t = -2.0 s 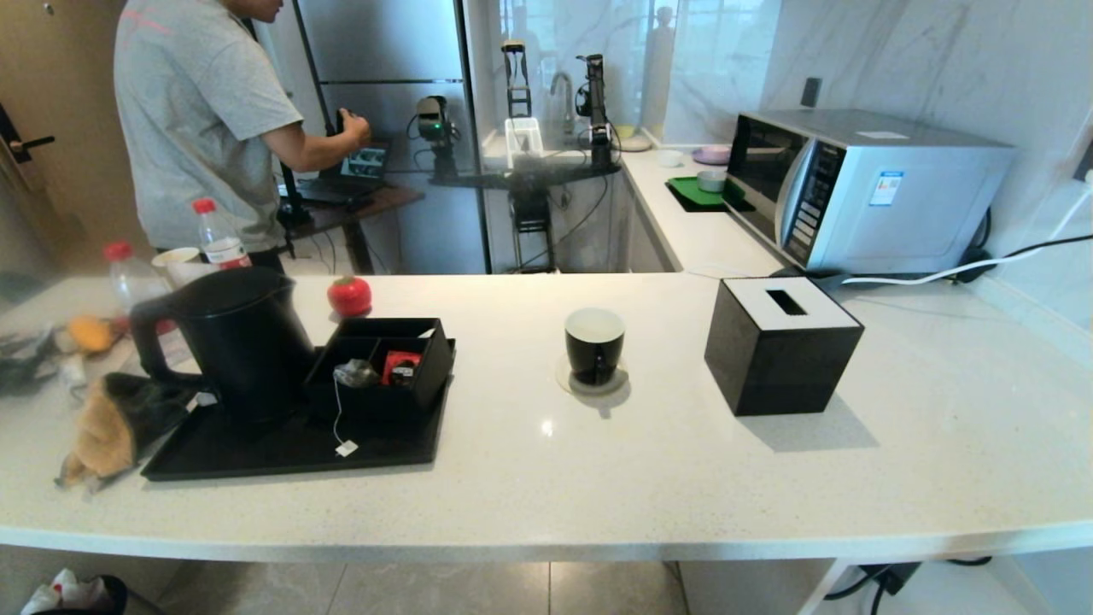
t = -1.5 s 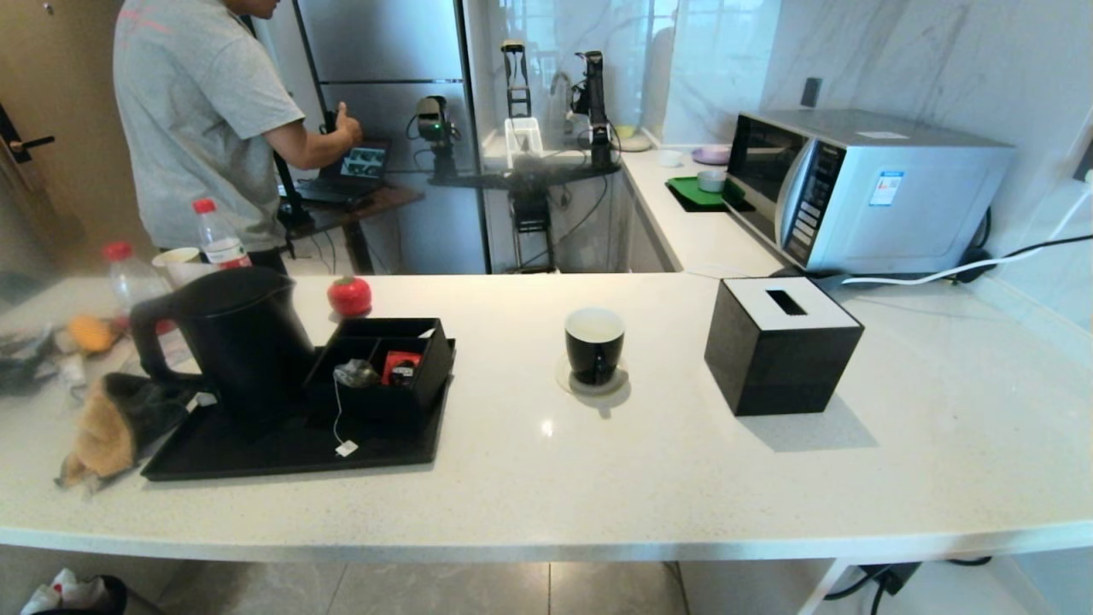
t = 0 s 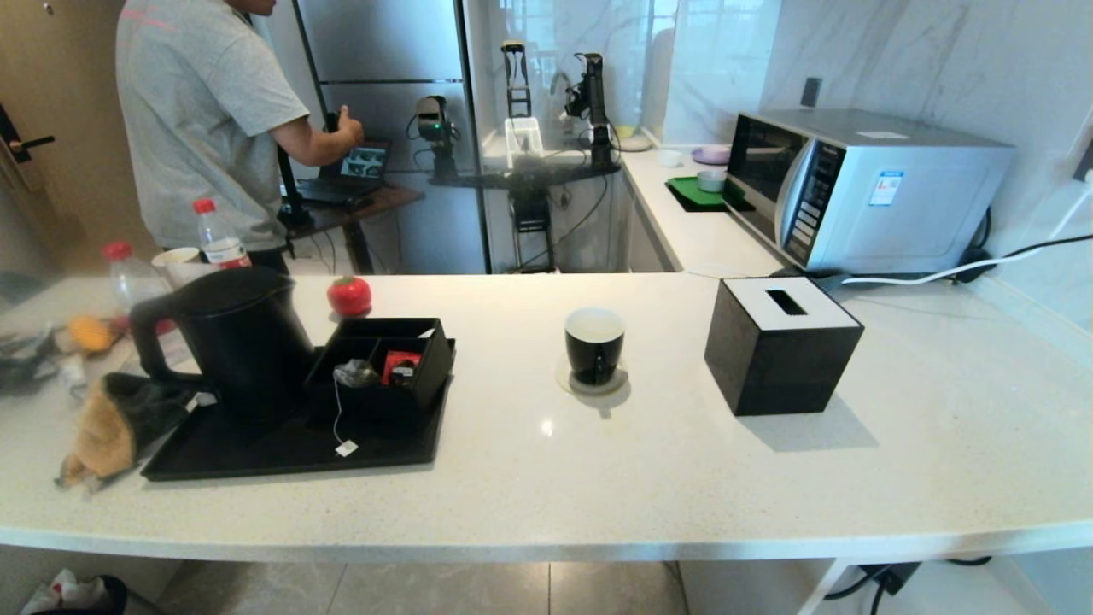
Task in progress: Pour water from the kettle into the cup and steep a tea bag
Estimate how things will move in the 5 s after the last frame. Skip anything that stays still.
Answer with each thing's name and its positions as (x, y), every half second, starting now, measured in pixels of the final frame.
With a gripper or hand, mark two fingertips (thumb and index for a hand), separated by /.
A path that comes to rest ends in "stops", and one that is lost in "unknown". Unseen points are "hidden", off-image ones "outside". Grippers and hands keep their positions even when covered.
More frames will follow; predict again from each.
human hand: (345, 108)/(357, 121) (347, 107)/(361, 121) (348, 106)/(362, 120) (348, 105)/(361, 120) (353, 111)/(366, 124) (357, 116)/(373, 128) (365, 112)/(379, 127) (368, 111)/(378, 127) (355, 104)/(365, 120) stops
robot's left gripper: outside outside outside outside outside (19, 393)/(22, 392) (60, 403)/(89, 397) (52, 402)/(129, 386) (66, 386)/(155, 368) (86, 373)/(176, 356) (94, 359)/(185, 343)

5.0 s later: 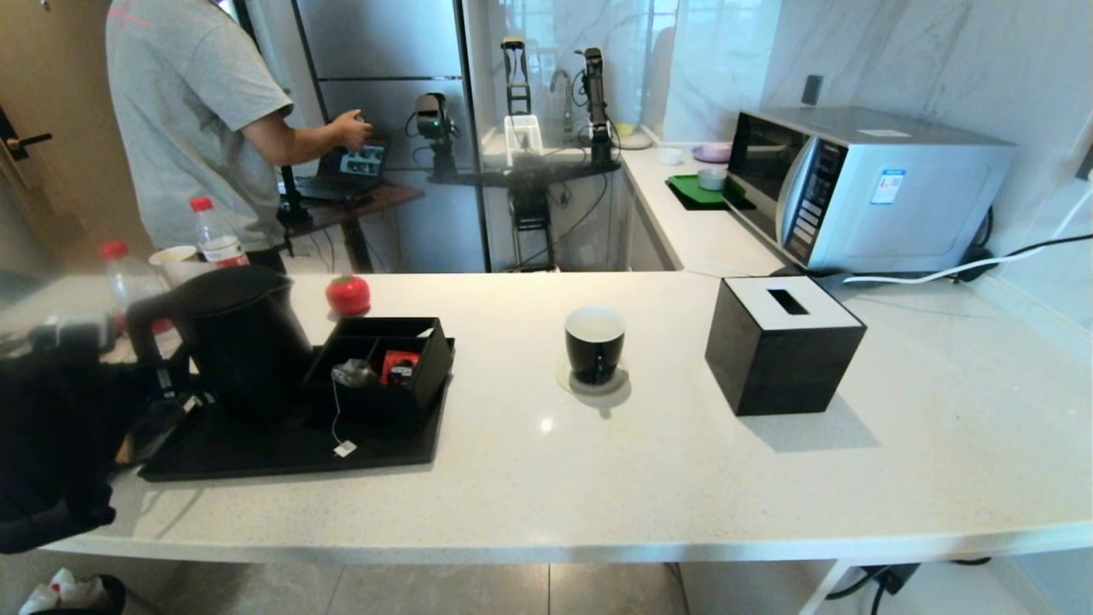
human hand: (359, 111)/(371, 125) (359, 119)/(367, 132) (360, 126)/(364, 140) (358, 133)/(362, 147) (355, 138)/(360, 153) (354, 135)/(358, 151) (353, 133)/(357, 147) (346, 119)/(350, 132) (338, 108)/(347, 118) (344, 102)/(352, 114) (359, 98)/(365, 111)
robot's left gripper: (94, 359)/(185, 343) (95, 347)/(186, 332) (98, 327)/(188, 314) (101, 323)/(190, 310) (102, 318)/(191, 305) (104, 314)/(192, 302) (109, 313)/(196, 302) (117, 312)/(196, 303) (146, 309)/(167, 307) (146, 306)/(166, 303) (142, 294)/(163, 292)

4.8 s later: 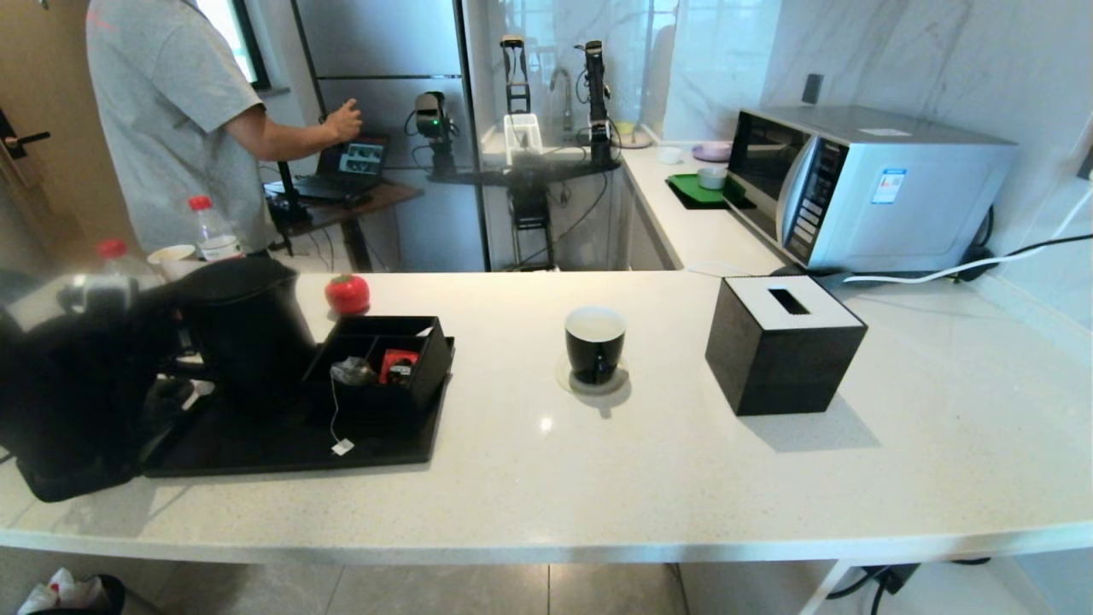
black electric kettle: (237, 335) (231, 326) (217, 319) (195, 315) (190, 311) (225, 309) (305, 309) (376, 298) (423, 287) (452, 293) (469, 304)
small light green bowl: (625, 132) (625, 132) (625, 132) (625, 132) (625, 132) (625, 132) (625, 132) (622, 129) (606, 122) (578, 116) (561, 115)
human hand: (353, 99)/(360, 113) (368, 97)/(372, 109) (381, 104)/(383, 117) (387, 110)/(389, 124) (391, 113)/(393, 126) (397, 115)/(399, 129) (397, 117)/(398, 130) (379, 116)/(388, 124) (351, 111)/(369, 116) (335, 109)/(353, 116) (329, 108)/(348, 114)
robot's left gripper: (145, 300)/(165, 298) (133, 286)/(154, 284) (106, 282)/(129, 279) (63, 274)/(89, 270) (26, 273)/(56, 270) (73, 247)/(103, 245) (186, 240)/(213, 240) (267, 220)/(292, 222) (321, 213)/(344, 215) (354, 221)/(375, 224) (372, 230)/(393, 233)

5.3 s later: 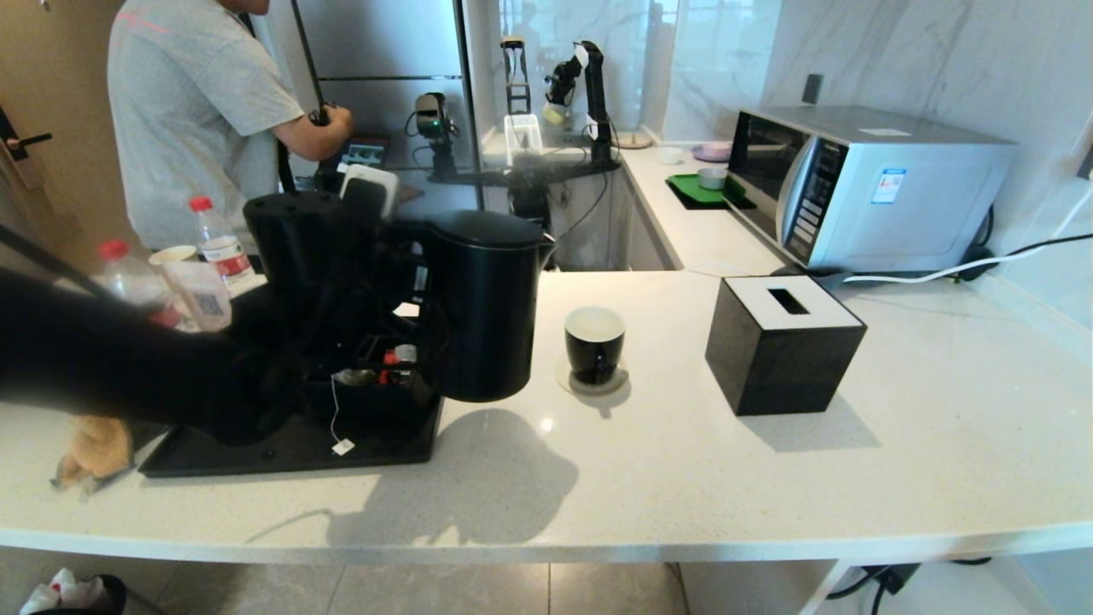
black electric kettle: (476, 302) (484, 312) (492, 318) (495, 310) stops
small light green bowl: (555, 114) (553, 118) (555, 121) (561, 125) (559, 110) (561, 114) (559, 115) (563, 117) (569, 119) (584, 113) (586, 116)
human hand: (328, 108)/(347, 113) (331, 106)/(350, 113) (335, 106)/(353, 113) (357, 109)/(370, 122) (369, 118)/(378, 134) (372, 121)/(379, 136) (371, 119)/(379, 134) (365, 117)/(374, 130) (354, 113)/(367, 124) (331, 106)/(348, 113) (337, 106)/(356, 112)
robot's left gripper: (382, 232)/(403, 236) (400, 240)/(419, 244) (410, 247)/(429, 252) (421, 237)/(438, 243) (428, 238)/(445, 244) (428, 232)/(446, 239) (430, 234)/(447, 242) (435, 226)/(451, 234) (442, 228)/(457, 237) stops

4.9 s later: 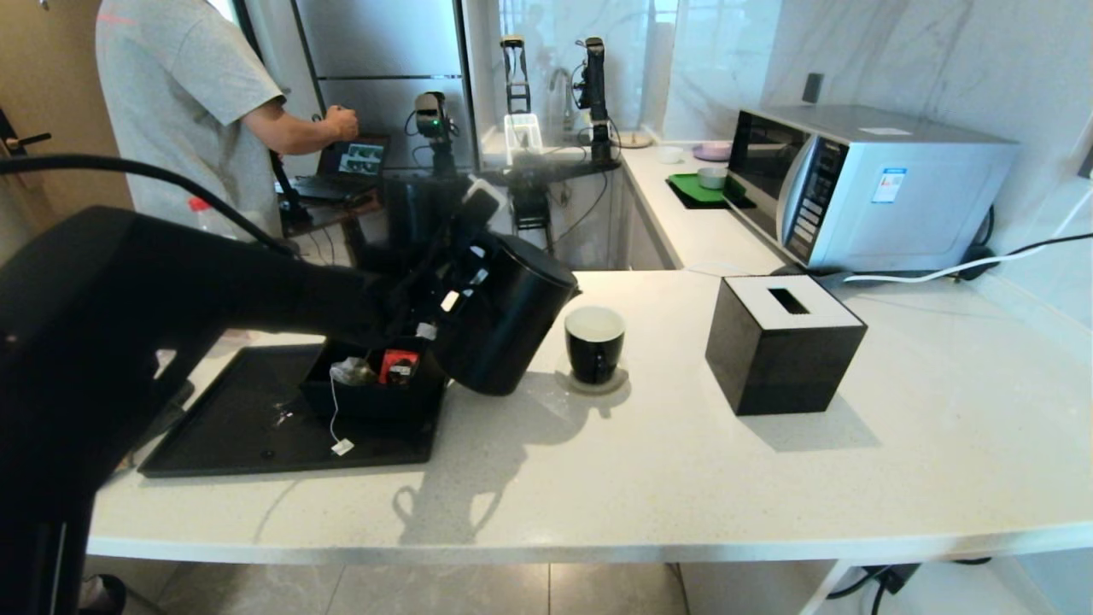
small light green bowl: (584, 116) (601, 114) (618, 115) (621, 118) (624, 122) (627, 126) stops
human hand: (335, 106)/(353, 113) (356, 108)/(369, 115) (370, 108)/(376, 120) (369, 106)/(377, 118) (373, 112)/(381, 123) (377, 118)/(386, 128) (377, 117)/(386, 128) (374, 112)/(382, 124) (363, 100)/(372, 112) (358, 96)/(365, 107) (346, 99)/(354, 107)
robot's left gripper: (448, 229)/(462, 238) (455, 225)/(469, 235) (461, 224)/(475, 234) (462, 222)/(475, 233) (463, 217)/(476, 229) (467, 217)/(480, 229) (470, 211)/(481, 224) stops

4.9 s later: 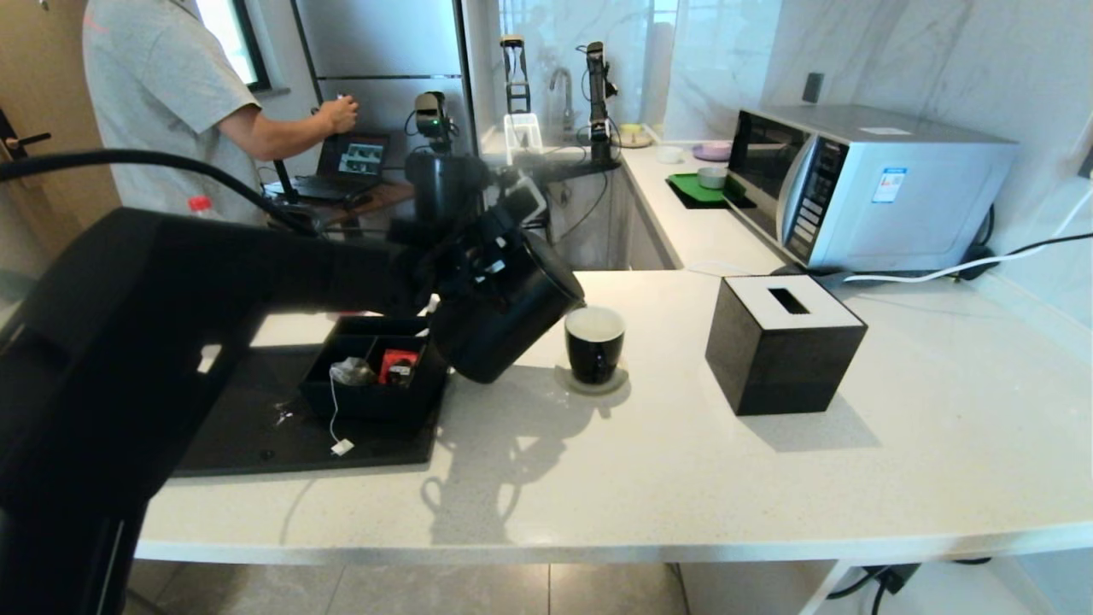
human hand: (350, 97)/(357, 106) (321, 110)/(333, 117) (287, 129)/(308, 136) (279, 144)/(301, 147) (279, 152)/(301, 155) (273, 152)/(295, 155) (272, 153)/(295, 156) (272, 156)/(295, 159) (273, 160)/(295, 162) (278, 165)/(299, 169) (287, 172)/(308, 178)

